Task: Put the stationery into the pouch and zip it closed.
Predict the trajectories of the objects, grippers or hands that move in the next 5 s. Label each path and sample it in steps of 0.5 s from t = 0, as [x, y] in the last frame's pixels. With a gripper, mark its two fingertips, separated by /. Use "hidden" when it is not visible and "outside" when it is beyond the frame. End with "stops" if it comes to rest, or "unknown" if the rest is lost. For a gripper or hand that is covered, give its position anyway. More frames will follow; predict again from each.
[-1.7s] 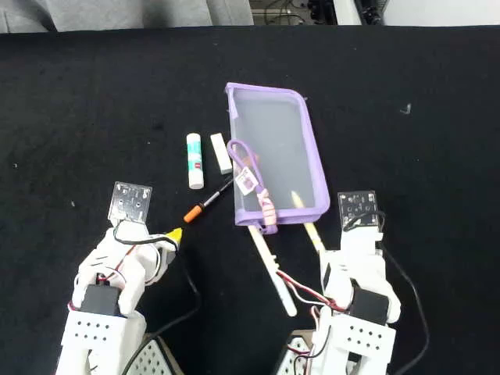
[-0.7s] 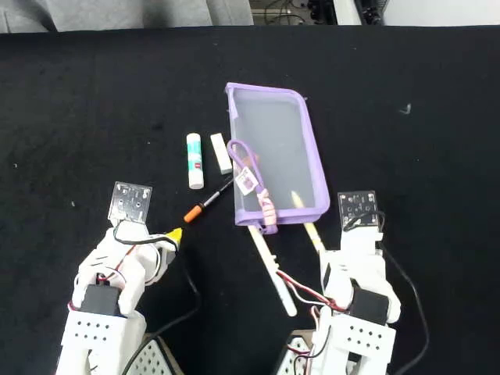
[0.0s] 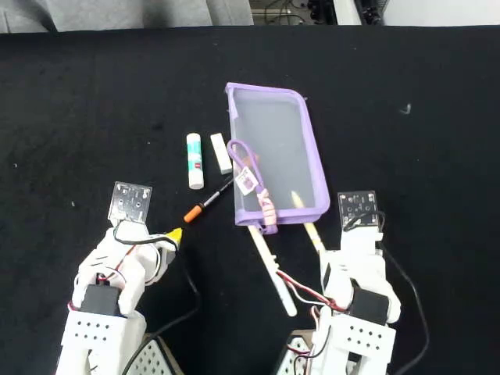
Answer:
right gripper: [341, 252]/[345, 251] [341, 252]/[345, 251] [341, 252]/[345, 251] [325, 249]/[330, 247] [312, 249]/[317, 248] [332, 220]/[339, 218] [281, 199]/[293, 196] [265, 197]/[281, 192] [262, 199]/[283, 193] [259, 202]/[284, 193] [260, 200]/[280, 194]

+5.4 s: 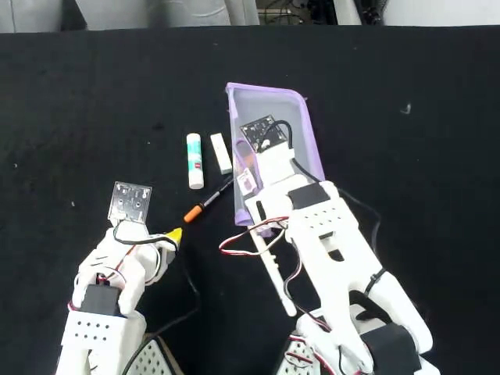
purple mesh zipper pouch: [276, 155] [277, 155] [275, 150] [274, 147] [274, 147] [274, 147] [274, 147] [274, 146] [273, 145] [272, 145] [271, 140]
left gripper: [182, 228]/[177, 227] [182, 228]/[177, 227] [204, 215]/[181, 207] [225, 206]/[189, 191] [237, 212]/[204, 192] [237, 215]/[204, 196] [237, 220]/[202, 202] [240, 215]/[206, 196] [244, 206]/[211, 187] [235, 202]/[202, 183] [230, 193]/[215, 188]
right gripper: [263, 199]/[272, 196] [260, 178]/[268, 175] [245, 179]/[253, 175] [232, 178]/[241, 175] stops

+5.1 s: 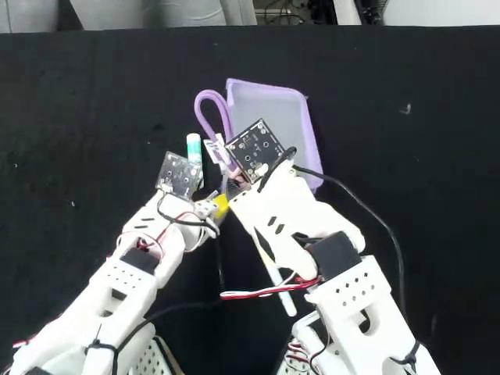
purple mesh zipper pouch: [271, 139] [259, 137] [254, 137] [248, 138] [246, 138] [246, 138] [246, 138] [247, 138] [249, 138] [252, 140] [254, 141]
left gripper: [230, 191]/[219, 189] [210, 176]/[206, 173] [202, 174]/[198, 170] [195, 171]/[191, 168] stops
right gripper: [231, 177]/[240, 173] [241, 173]/[250, 170] [247, 176]/[260, 170] [252, 179]/[271, 170] [245, 182]/[266, 170] [233, 184]/[252, 170] [235, 184]/[248, 172] [241, 181]/[247, 175] [261, 190]/[268, 183] [294, 199]/[300, 193] [323, 210]/[328, 203]

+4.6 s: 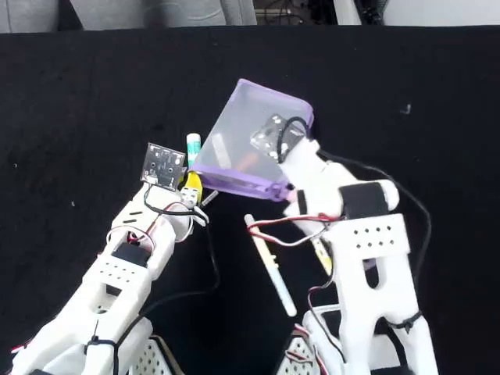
right gripper: [302, 201]/[307, 195] [329, 213]/[334, 205] [314, 220]/[318, 213] [298, 227]/[303, 220] [273, 236]/[280, 229] [272, 234]/[280, 225] [277, 228]/[286, 219] [282, 223]/[292, 213] [304, 219]/[321, 204] [302, 223]/[325, 204] [282, 223]/[304, 206]

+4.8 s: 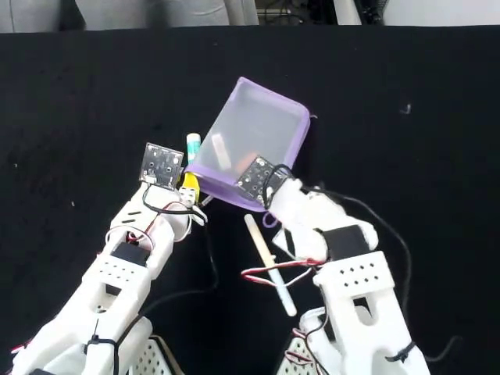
purple mesh zipper pouch: [250, 145] [250, 145] [250, 145] [251, 144] [253, 144] [255, 147] [273, 156] [281, 160] [290, 160] [299, 160] [304, 167]
left gripper: [191, 170]/[187, 167] [191, 170]/[187, 167] [191, 170]/[187, 167] [193, 171]/[189, 168] [196, 172]/[192, 169] [196, 172]/[192, 169] [213, 180]/[209, 177] [233, 190]/[228, 187] [241, 182]/[236, 178] [249, 174]/[245, 170] [254, 168]/[249, 165]
right gripper: [282, 223]/[305, 205] [283, 222]/[303, 207] [284, 221]/[300, 208] [292, 218]/[301, 210] [306, 215]/[312, 208] [296, 228]/[301, 222] [295, 241]/[301, 235] [295, 242]/[301, 236] [295, 242]/[301, 236] [295, 242]/[301, 236] [292, 251]/[304, 239]

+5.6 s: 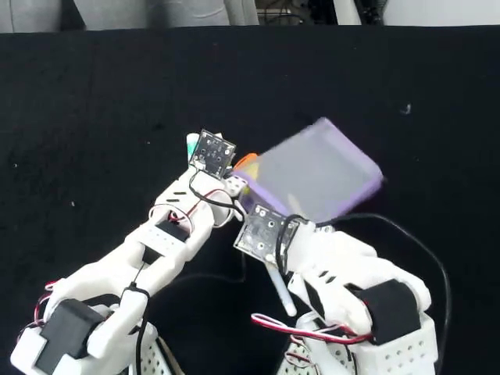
purple mesh zipper pouch: [309, 178] [282, 162] [245, 160] [217, 150] [181, 148] [143, 147] [115, 150] [119, 153] [124, 153] [130, 154] [153, 163]
pale yellow pen: [313, 241] [313, 241] hidden hidden hidden hidden hidden hidden hidden [310, 242] [312, 216]
left gripper: [258, 162]/[253, 160] [232, 159]/[227, 157] [199, 158]/[194, 156] [172, 144]/[166, 143] [136, 143]/[132, 140] [97, 144]/[95, 140] [69, 148]/[68, 143] [75, 152]/[74, 147] [82, 155]/[81, 150] [90, 158]/[88, 152] [103, 160]/[103, 155]
right gripper: [287, 265]/[308, 245] [281, 252]/[305, 231] [298, 237]/[323, 217] [287, 232]/[315, 209] [287, 226]/[315, 207] [290, 221]/[316, 205] [286, 219]/[311, 207] [286, 220]/[306, 210] [291, 219]/[305, 212] [295, 218]/[303, 214] [298, 195]/[305, 191]

